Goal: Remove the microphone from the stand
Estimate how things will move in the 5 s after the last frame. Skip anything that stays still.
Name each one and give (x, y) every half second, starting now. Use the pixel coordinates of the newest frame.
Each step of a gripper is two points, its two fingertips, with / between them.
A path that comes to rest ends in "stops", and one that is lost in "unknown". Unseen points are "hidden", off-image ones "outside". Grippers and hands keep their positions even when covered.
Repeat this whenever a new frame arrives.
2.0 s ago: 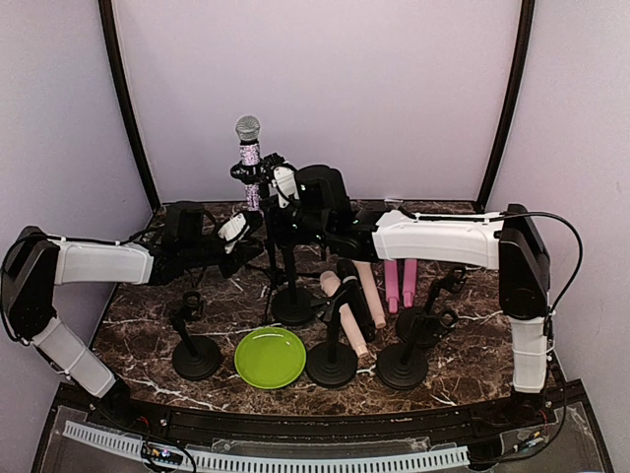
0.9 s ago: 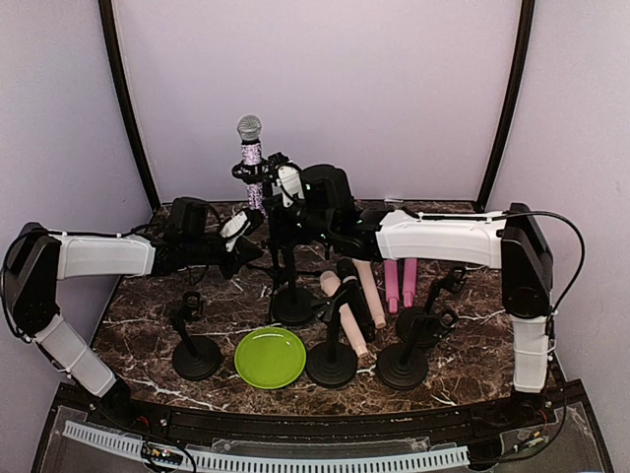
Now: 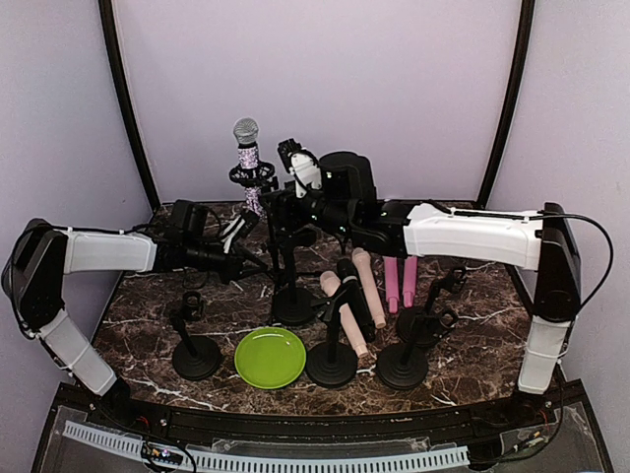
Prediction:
left gripper: (269, 267)/(263, 259) (269, 261)/(261, 252) (267, 253)/(257, 241) (265, 257)/(255, 238) (267, 259)/(260, 242) (268, 257)/(263, 243) (270, 253)/(265, 243) (271, 253)/(267, 244) (270, 255)/(267, 247) stops
right gripper: (261, 199)/(275, 191) (268, 196)/(286, 189) (277, 198)/(294, 192) (288, 201)/(306, 196) (330, 188)/(356, 184) (345, 183)/(374, 180) (344, 183)/(373, 180) (344, 184)/(373, 182) (343, 187)/(373, 183) stops

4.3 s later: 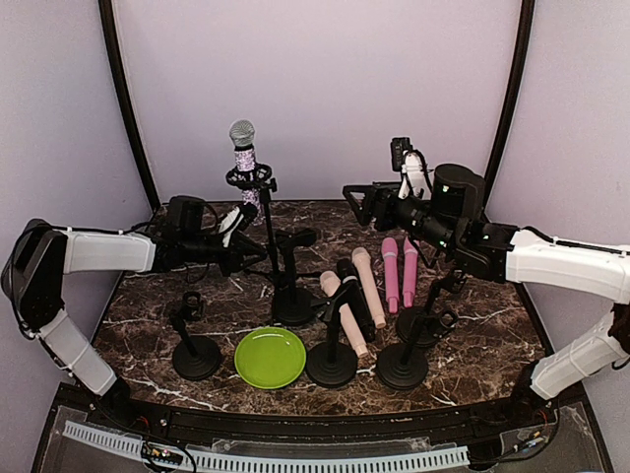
glittery microphone: (247, 169) (246, 170) (244, 170) (244, 170) (244, 170) (244, 170) (244, 171) (243, 173) (240, 174) (239, 174) (235, 174)

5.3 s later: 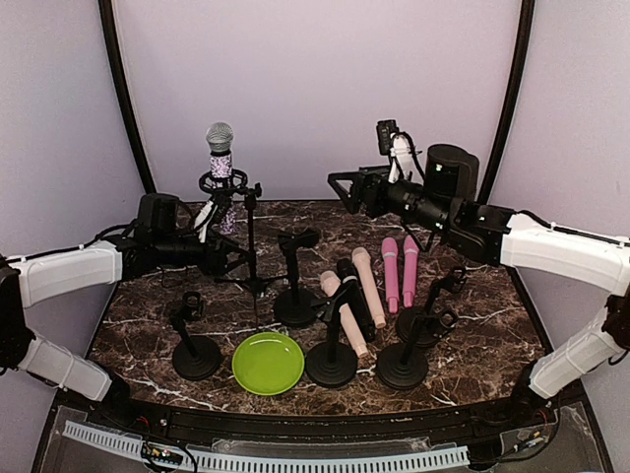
glittery microphone: (222, 174) (253, 192) (332, 250) (349, 281) (349, 281) (349, 281) (344, 279) (336, 276) (338, 232) (335, 223) (322, 206)
black tripod stand with ring mount: (247, 245) (224, 250) (266, 268) (286, 283) (286, 283) (286, 283) (284, 281) (280, 277) (273, 256) (272, 250) (270, 236)
beige microphone: (368, 286) (368, 286) (370, 285) (385, 282) stops
black microphone: (356, 299) (356, 299) (358, 298) (371, 294) stops
left gripper: (251, 258)/(244, 247) (243, 254)/(230, 241) (241, 255)/(231, 243) (249, 263)/(239, 249) (272, 275)/(264, 260) (278, 287)/(272, 275) (274, 290)/(270, 280) (264, 290)/(260, 281) (262, 268)/(258, 260) (260, 264)/(256, 256) (265, 245)/(260, 237)
right gripper: (328, 177)/(358, 169) (268, 190)/(298, 176) (246, 206)/(272, 192) (270, 206)/(296, 196) (335, 179)/(364, 174) (351, 190)/(377, 185) (360, 191)/(385, 186) (365, 187)/(390, 183) (362, 195)/(382, 186) (343, 182)/(369, 175) (335, 163)/(359, 156)

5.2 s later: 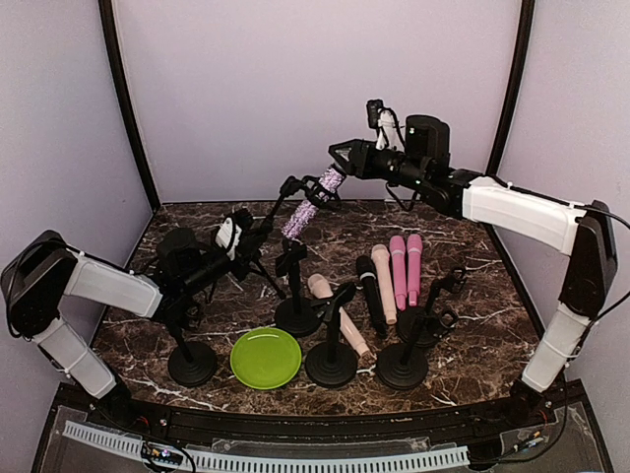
glittery microphone: (316, 197) (295, 198) (288, 215) (282, 212) (275, 213) (272, 215) (272, 209) (272, 201) (274, 200) (278, 206) (281, 204)
black tripod stand with ring mount: (270, 229) (259, 231) (257, 254) (257, 253) (255, 256) (254, 259) (254, 255) (254, 247) stops
left gripper: (269, 235)/(264, 227) (257, 243)/(252, 234) (256, 266)/(250, 256) (252, 252)/(239, 243) (251, 235)/(235, 221) (256, 229)/(244, 215) (259, 227)/(251, 216) (258, 220)/(250, 211) (259, 219)/(251, 210) (262, 225)/(254, 215) (263, 227)/(255, 218)
right gripper: (329, 150)/(350, 143) (298, 155)/(318, 148) (281, 171)/(300, 163) (272, 172)/(292, 164) (263, 175)/(284, 166) (259, 176)/(281, 167) (260, 171)/(281, 161) (261, 162)/(282, 153) (263, 163)/(284, 153) (265, 172)/(285, 160) (267, 172)/(288, 159)

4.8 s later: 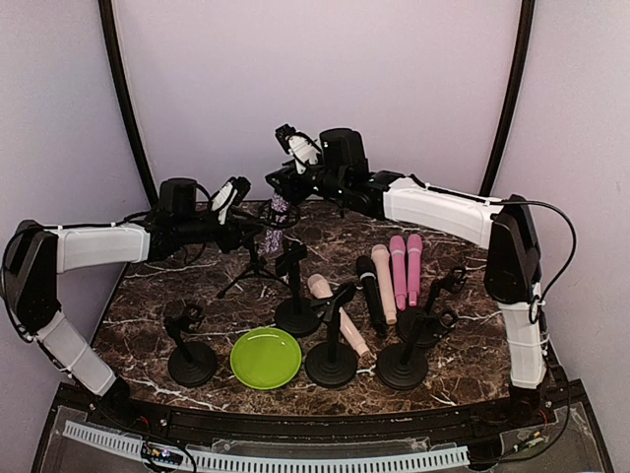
glittery microphone: (280, 210) (282, 197) (284, 180) (279, 145) (361, 156) (388, 205) (376, 253) (363, 269) (351, 285) (348, 301) (348, 301)
left gripper: (263, 228)/(255, 218) (263, 227)/(255, 218) (264, 227)/(256, 218) (263, 226)/(255, 217) (244, 201)/(220, 183) (205, 190)/(184, 179) (181, 206)/(170, 204) (182, 208)/(171, 205) (183, 211)/(172, 207) stops
right gripper: (266, 177)/(286, 165) (269, 164)/(290, 152) (271, 146)/(293, 133) (276, 102)/(298, 88) (364, 111)/(388, 100) (382, 160)/(405, 154) (356, 211)/(378, 207) (339, 230)/(359, 225) (323, 249)/(341, 243) (321, 256)/(338, 250) (346, 230)/(358, 227)

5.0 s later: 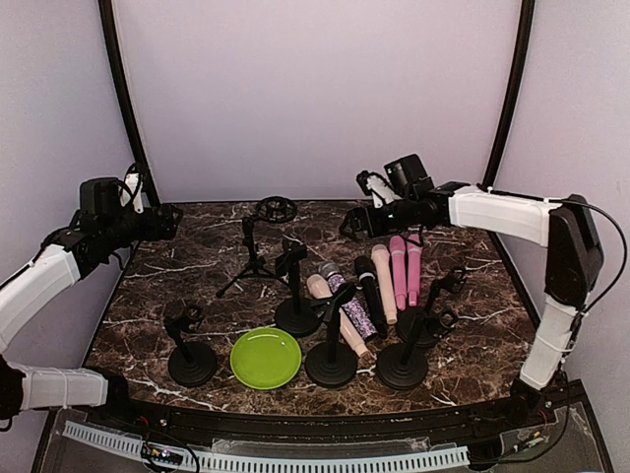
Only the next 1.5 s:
left gripper: (183, 212)/(173, 207) (157, 248)/(150, 238) (160, 267)/(157, 259) (163, 265)/(160, 256)
right gripper: (341, 232)/(353, 229) (438, 217)/(446, 209) (483, 258)/(488, 243) (485, 263)/(491, 245)

